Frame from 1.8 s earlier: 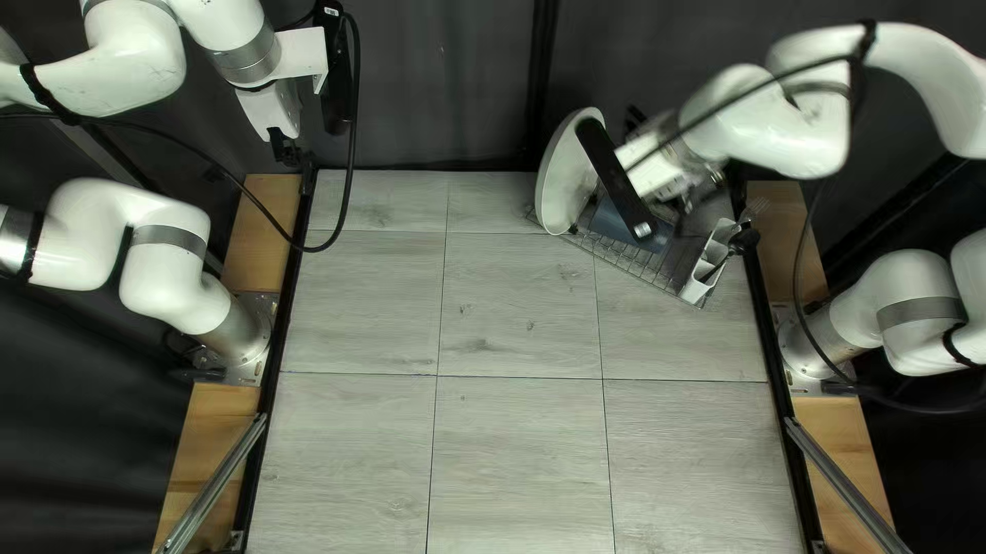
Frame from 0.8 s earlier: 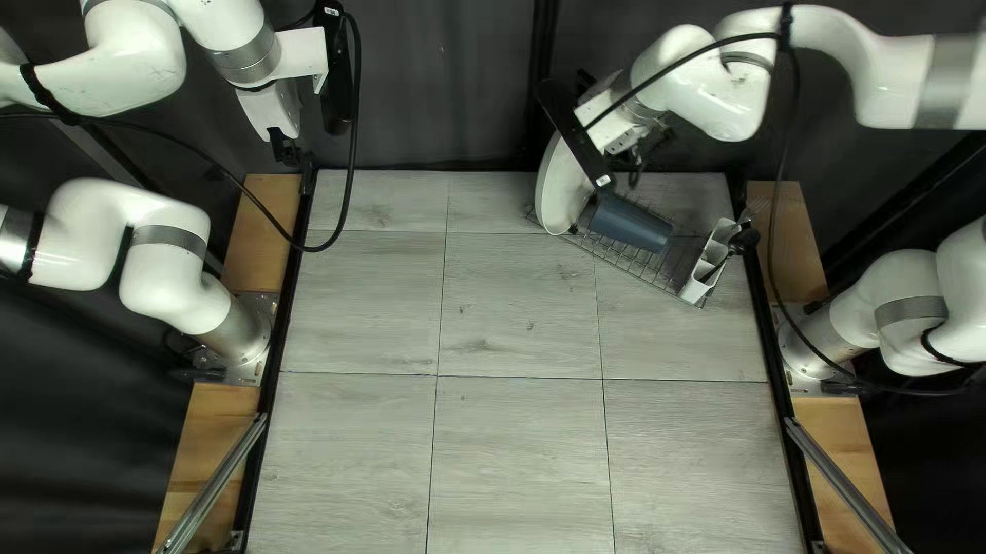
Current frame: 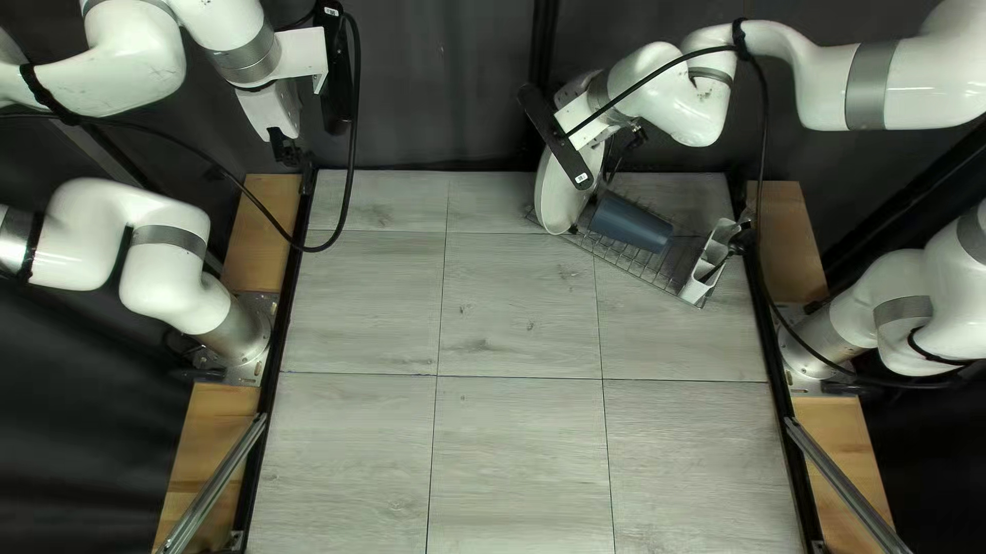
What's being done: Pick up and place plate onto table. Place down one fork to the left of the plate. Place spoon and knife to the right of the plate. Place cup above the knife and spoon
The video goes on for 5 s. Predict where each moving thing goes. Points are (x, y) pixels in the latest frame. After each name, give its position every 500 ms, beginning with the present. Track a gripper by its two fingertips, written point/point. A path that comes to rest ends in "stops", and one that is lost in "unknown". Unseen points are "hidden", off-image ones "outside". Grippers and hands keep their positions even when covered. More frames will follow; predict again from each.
white plate: (569, 171) (585, 149) (574, 215) (564, 261) (544, 307) (518, 374) (507, 414) stops
black knife: (713, 269) (733, 280) stops
black spoon: (729, 254) (751, 266) stops
silver fork: (730, 235) (753, 244) (753, 245) (753, 245) (753, 245) (753, 245) (753, 245) hidden (753, 245) stops
wire dish rack with cutlery holder: (635, 239) (653, 246) stops
robot's right gripper: (560, 121)/(560, 121) (574, 82)/(574, 82) (573, 92)/(573, 92) (569, 188)/(569, 188) (556, 230)/(556, 230) (531, 304)/(531, 304) (518, 339)/(518, 339) (512, 361)/(513, 316) (542, 319)/(543, 268) (634, 287)/(636, 231) (689, 273)/(712, 221)

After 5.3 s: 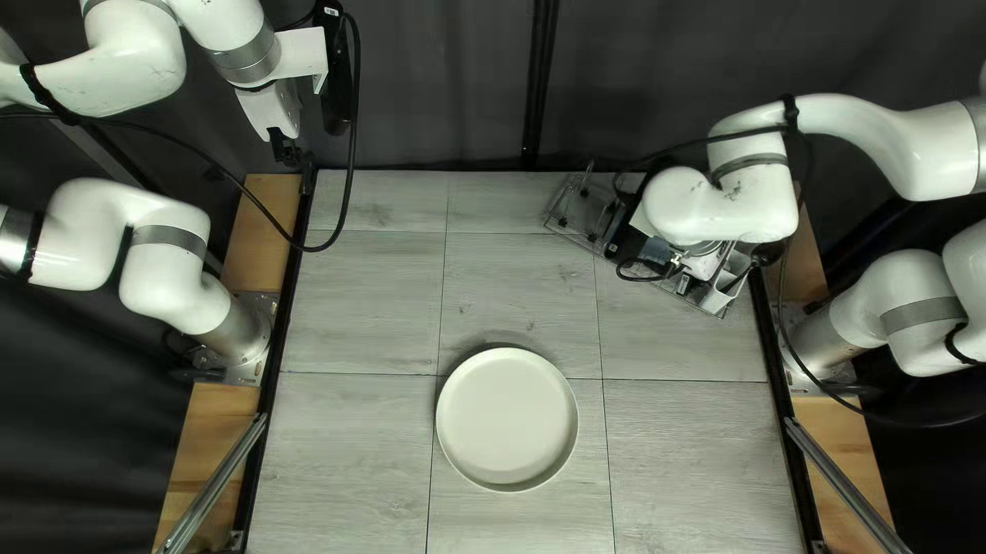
black knife: (733, 280) (733, 280) (731, 279) (729, 279) (730, 279) (702, 335) (674, 391) (649, 435) (638, 431) (626, 427) (619, 422)
robot's right gripper: (701, 280)/(728, 231) (721, 266)/(721, 266) (729, 254)/(729, 254) (760, 210)/(760, 210) (733, 252)/(733, 252) (719, 281)/(719, 281) (679, 409)/(679, 409) (652, 409)/(652, 409) (633, 400)/(633, 400) (630, 384)/(630, 384) (625, 372)/(610, 346)

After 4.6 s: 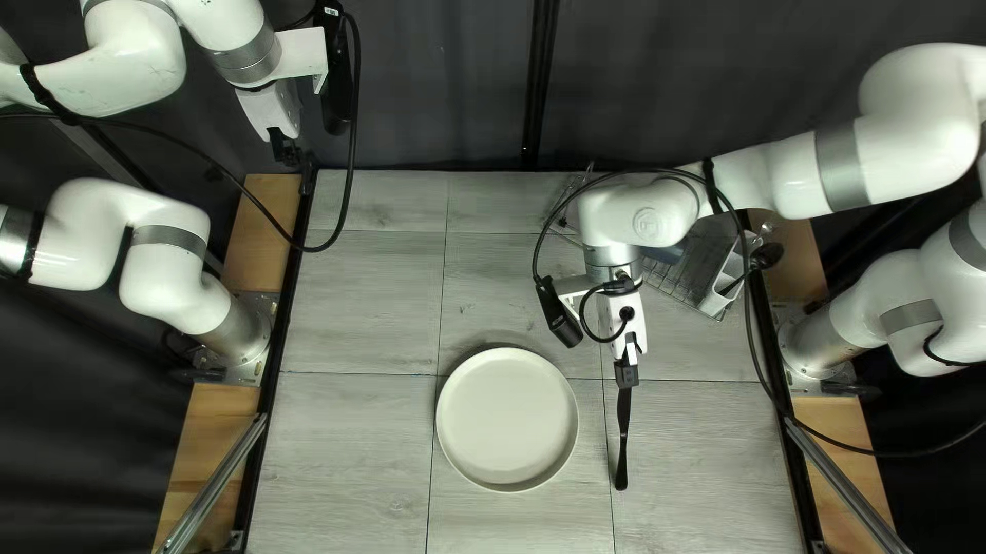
black spoon: (752, 266) (752, 266) (752, 266) (752, 266) (752, 266) (752, 266) (750, 267) (748, 268) (743, 273) (725, 331) (706, 393)
robot's right gripper: (628, 381)/(628, 381) (622, 368)/(608, 341) (622, 364)/(612, 330) (644, 368)/(635, 323) (660, 351)/(653, 305) (749, 281)/(766, 240) (764, 260)/(793, 227) (768, 259)/(768, 259) (778, 249)/(778, 249) (773, 228)/(773, 228) (707, 360)/(707, 360)

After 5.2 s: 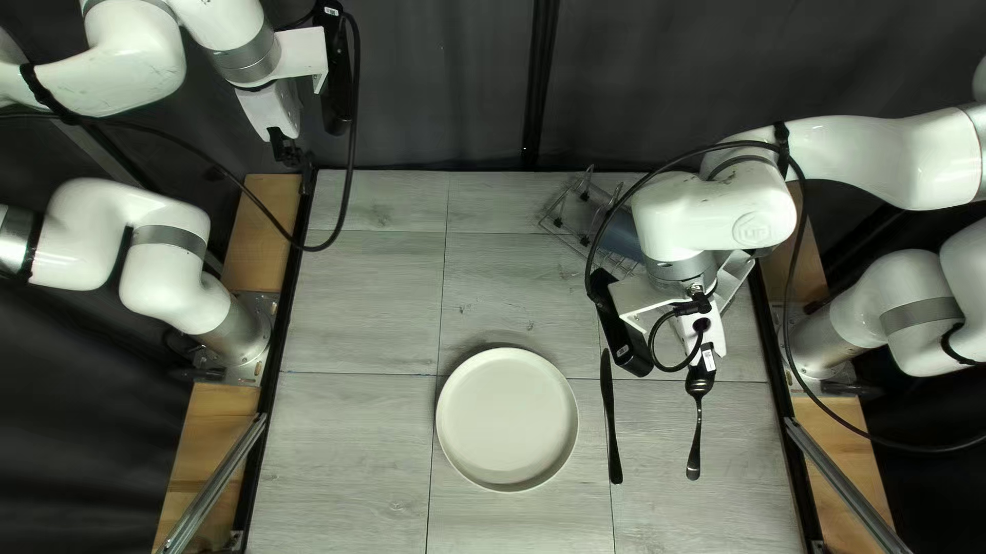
black spoon: (696, 423) (668, 449) (656, 436) (649, 420) stops
robot's right gripper: (700, 370)/(700, 370) (668, 403)/(668, 403) (652, 391)/(652, 391) (663, 384)/(637, 354) (660, 384)/(636, 351) (687, 364)/(664, 323) (710, 288)/(710, 250) (734, 256)/(752, 221) (757, 234)/(797, 210) (767, 243)/(799, 228) (775, 246)/(775, 246)

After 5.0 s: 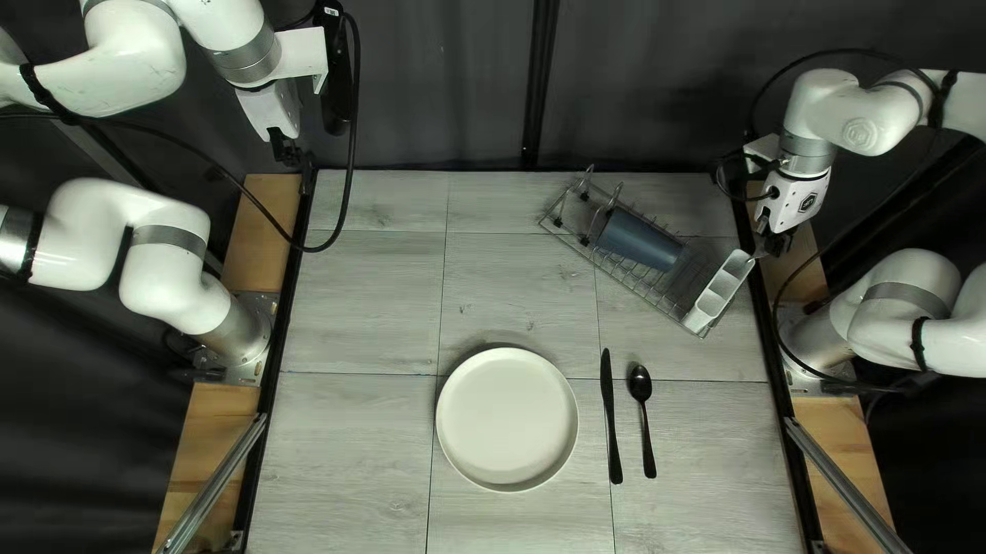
silver fork: (749, 260) (744, 246) (691, 279) (637, 277) (582, 251) (576, 249) (570, 247) stops
robot's left gripper: (290, 108)/(295, 161) (290, 108)/(295, 161) (290, 108)/(295, 161) (290, 108)/(295, 161) (290, 108)/(295, 161) (291, 125)/(303, 180) (351, 190)/(378, 246) (420, 228)/(452, 280) (503, 258)/(523, 313) (533, 250)/(548, 306) (547, 278)/(547, 278)
robot's right gripper: (776, 246)/(776, 246) (790, 220)/(790, 220) (738, 236)/(738, 236) (700, 268)/(700, 268) (628, 228)/(628, 228) (613, 229)/(613, 229) stops

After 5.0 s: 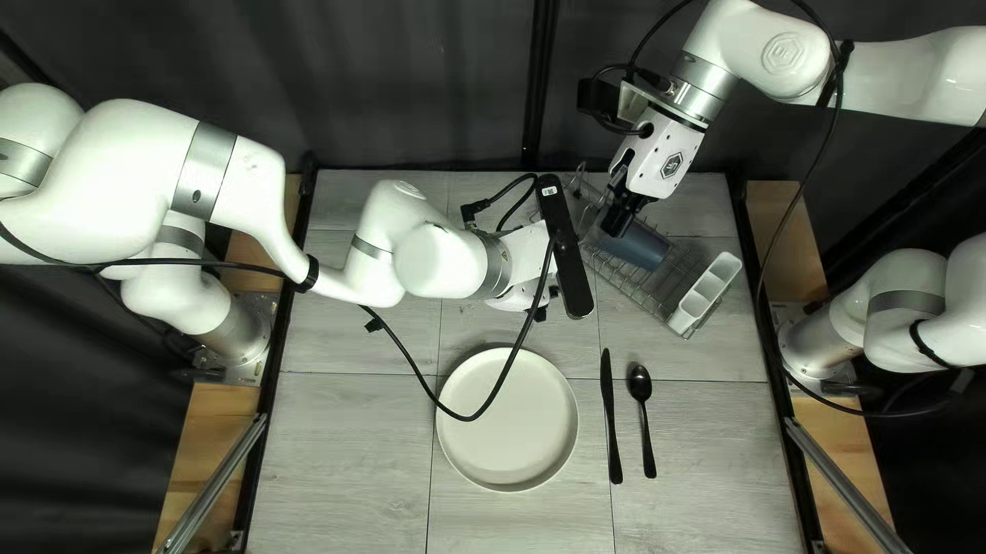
silver fork: (564, 245) (556, 247) hidden hidden hidden hidden hidden hidden (475, 429) stops
robot's left gripper: (547, 278)/(547, 278) (546, 278)/(546, 278) (489, 312)/(489, 312) (462, 368)/(462, 368) (465, 425)/(466, 426) (452, 402)/(476, 451) (427, 345)/(453, 396) (434, 360)/(464, 409) (465, 405)/(497, 447) (465, 408)/(494, 449) (478, 436)/(478, 436)
robot's right gripper: (613, 229)/(613, 229) (598, 219)/(635, 224) stops

